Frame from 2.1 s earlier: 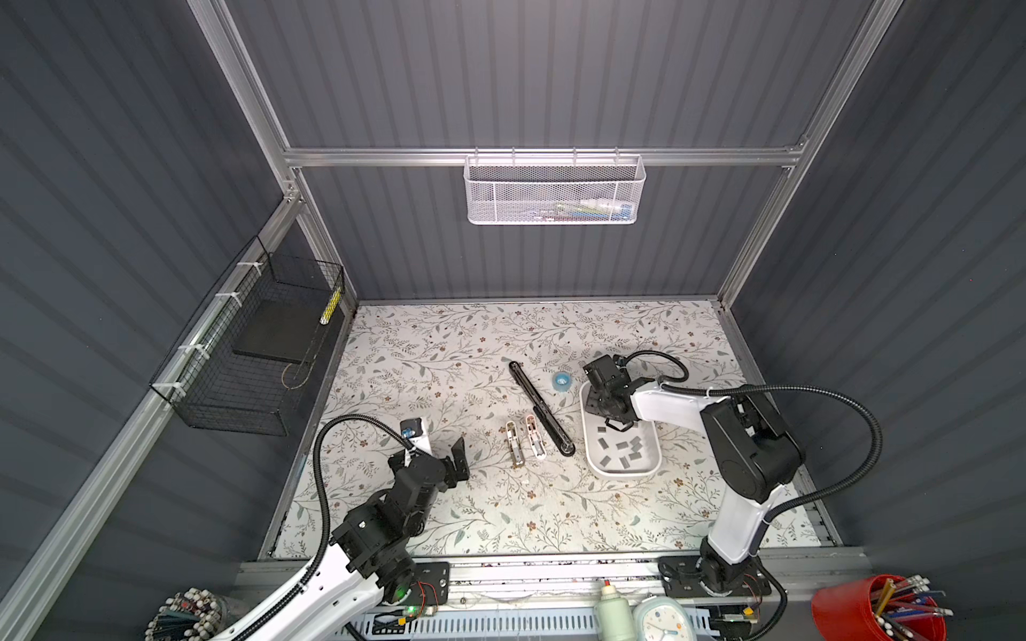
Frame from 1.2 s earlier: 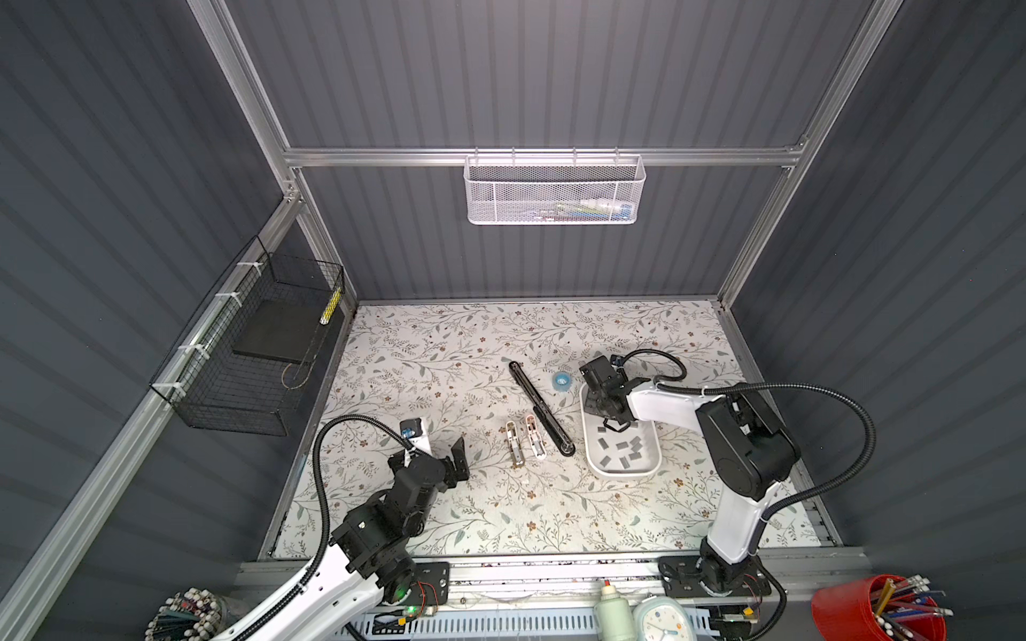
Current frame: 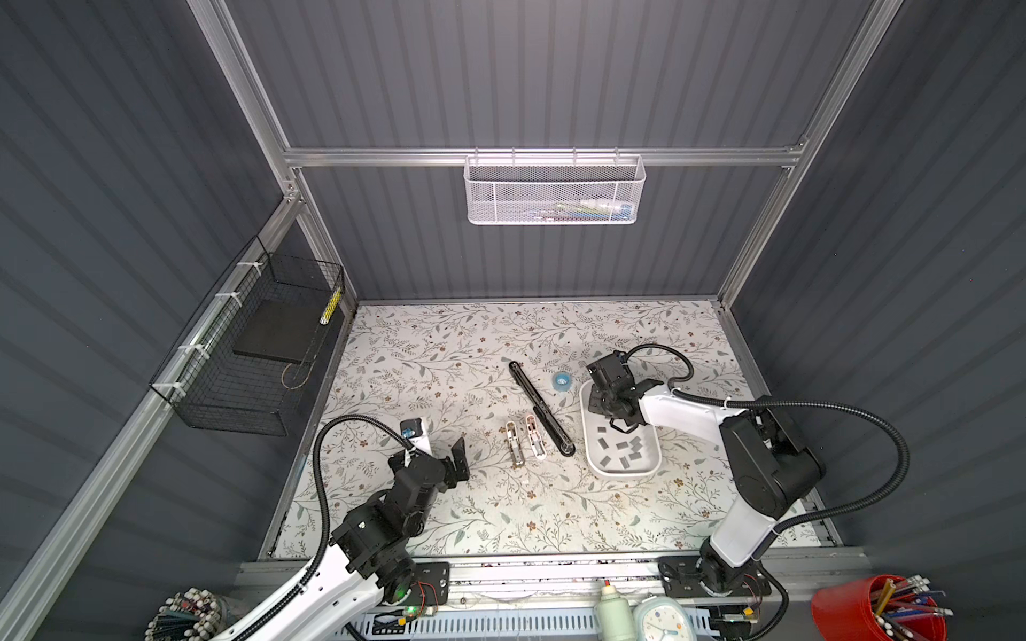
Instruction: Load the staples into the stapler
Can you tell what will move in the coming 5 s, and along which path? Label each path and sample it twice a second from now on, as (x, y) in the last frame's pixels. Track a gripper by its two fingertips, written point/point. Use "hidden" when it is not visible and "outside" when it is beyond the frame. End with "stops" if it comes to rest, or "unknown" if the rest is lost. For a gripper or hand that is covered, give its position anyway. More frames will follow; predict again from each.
robot's right gripper: (603, 399)/(607, 400) (608, 403)/(612, 403) (602, 411)/(607, 411) (581, 422)/(588, 420) (545, 430)/(551, 427) (531, 425)/(536, 424) (517, 437)/(521, 436) stops

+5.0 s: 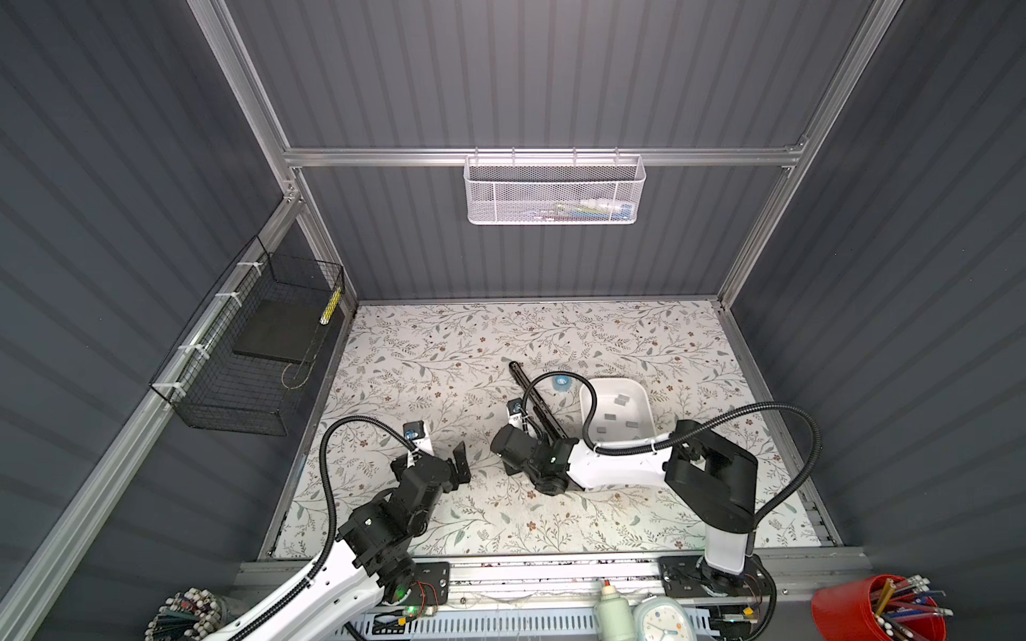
robot's left gripper: (420, 451)/(463, 445) (420, 451)/(463, 445) (420, 451)/(463, 445) (420, 452)/(463, 445) (420, 452)/(463, 446) (420, 452)/(463, 446) (420, 452)/(463, 446) (420, 450)/(463, 444) (436, 401)/(475, 384) (429, 375)/(471, 354) (442, 358)/(487, 343)
robot's right gripper: (512, 441)/(517, 440) (512, 444)/(517, 443) (513, 447)/(518, 445) (513, 451)/(521, 449) (513, 453)/(527, 448) (515, 446)/(529, 442) (516, 446)/(528, 443) (522, 451)/(534, 448) (548, 424)/(567, 421) (597, 397)/(618, 398) (608, 411)/(626, 411)

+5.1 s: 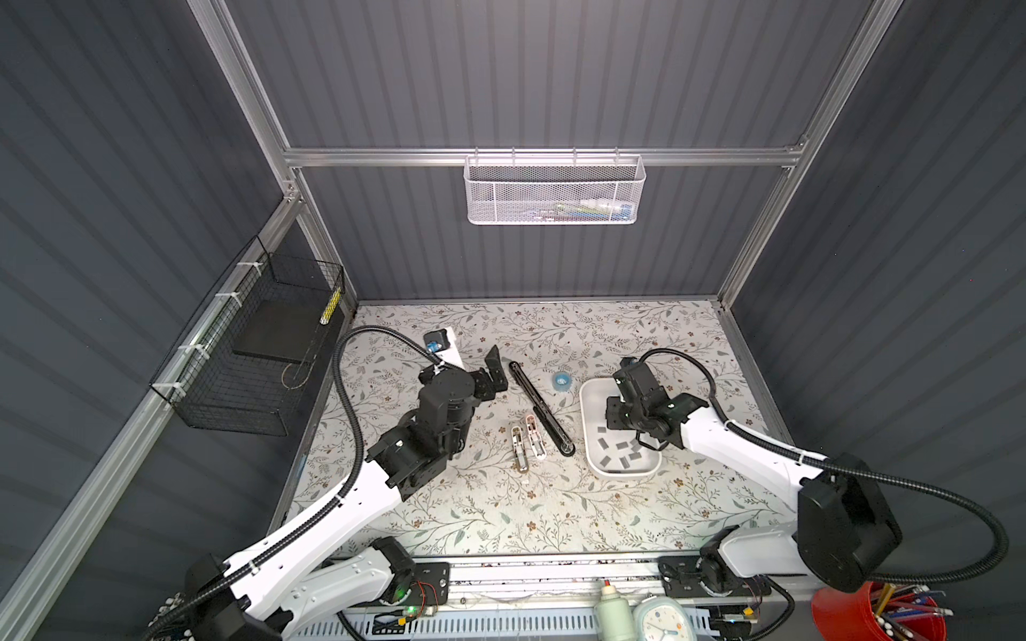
robot's left gripper: (448, 357)/(495, 348) (452, 350)/(492, 348) (460, 336)/(498, 334) (440, 371)/(481, 368) stops

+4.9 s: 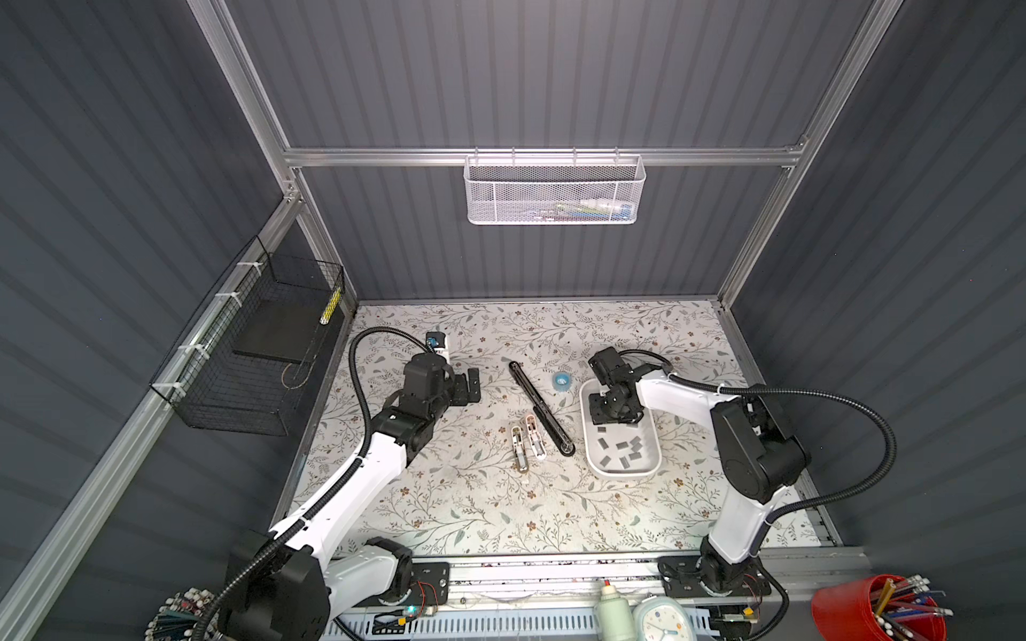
robot's left gripper: (436, 371)/(477, 371) (436, 371)/(477, 371) (435, 371)/(477, 371) (435, 371)/(477, 371) (434, 371)/(476, 371) (434, 377)/(476, 377) (434, 384)/(475, 386) (436, 383)/(476, 385) (438, 383)/(479, 386) stops

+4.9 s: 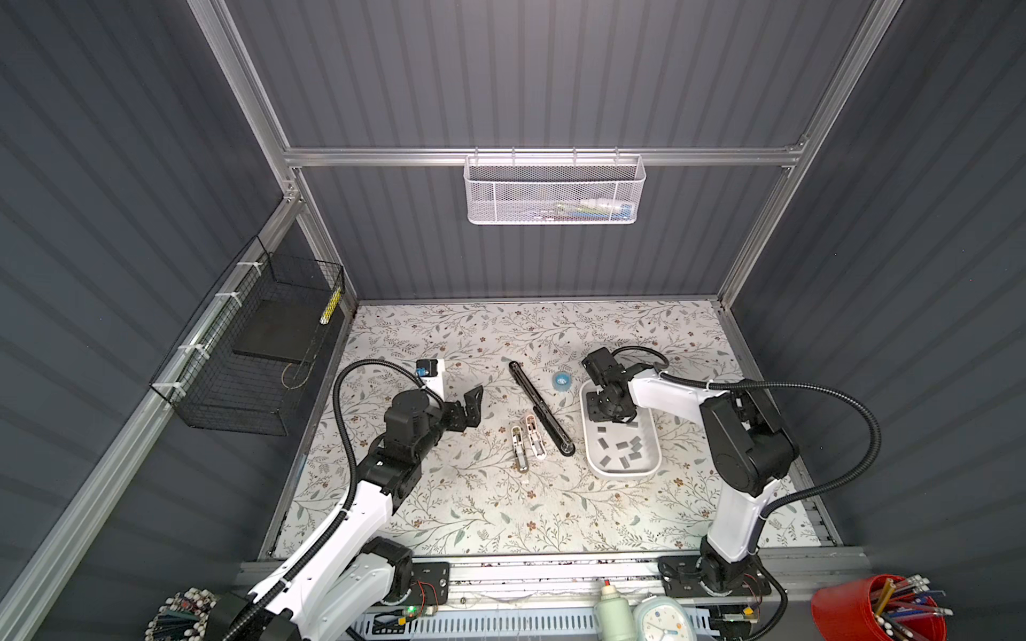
robot's left gripper: (442, 386)/(481, 389) (445, 400)/(482, 401) (441, 411)/(479, 410) (442, 415)/(479, 413) (447, 423)/(482, 420) stops
robot's right gripper: (600, 414)/(607, 414) (609, 418)/(615, 418) (611, 407)/(615, 406) (595, 404)/(600, 403) (543, 428)/(547, 426) (536, 435)/(540, 434) stops

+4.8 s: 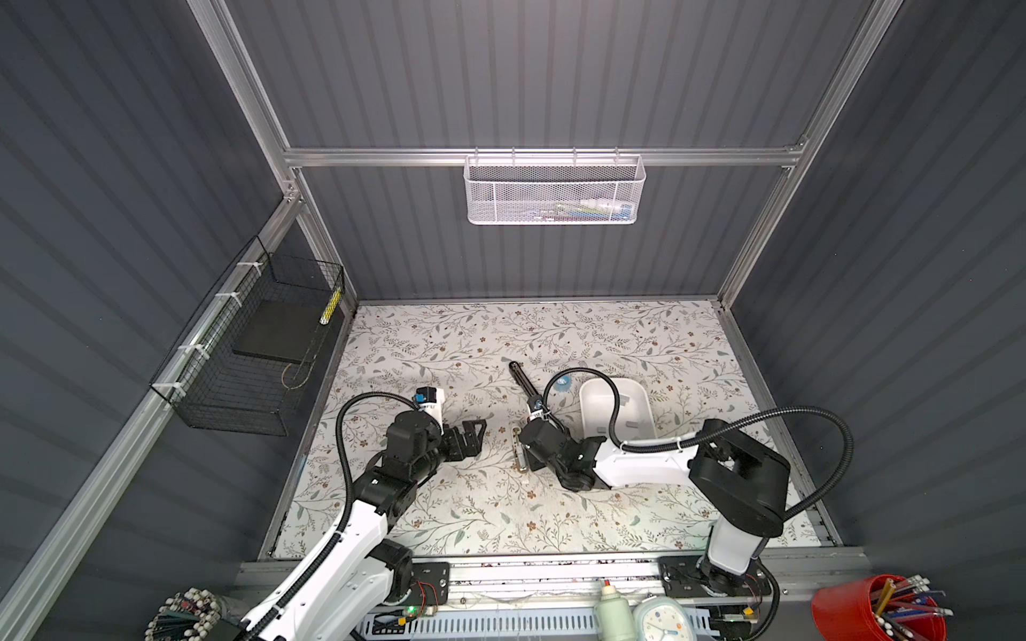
robot's left gripper: (450, 427)/(485, 423) (450, 427)/(485, 423) (449, 427)/(484, 423) (440, 443)/(475, 435) stops

